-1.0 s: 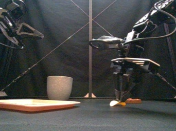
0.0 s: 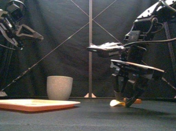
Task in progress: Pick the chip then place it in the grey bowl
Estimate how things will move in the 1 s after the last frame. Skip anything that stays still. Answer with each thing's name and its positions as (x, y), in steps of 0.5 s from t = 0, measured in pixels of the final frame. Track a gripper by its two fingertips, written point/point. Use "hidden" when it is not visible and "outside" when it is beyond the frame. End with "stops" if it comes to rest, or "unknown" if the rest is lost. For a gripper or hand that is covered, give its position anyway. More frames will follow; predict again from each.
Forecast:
yellow potato chip: (118, 103) (117, 101) (87, 67)
right gripper: (119, 102)/(127, 107) (116, 103)/(116, 106) (86, 67)/(86, 69)

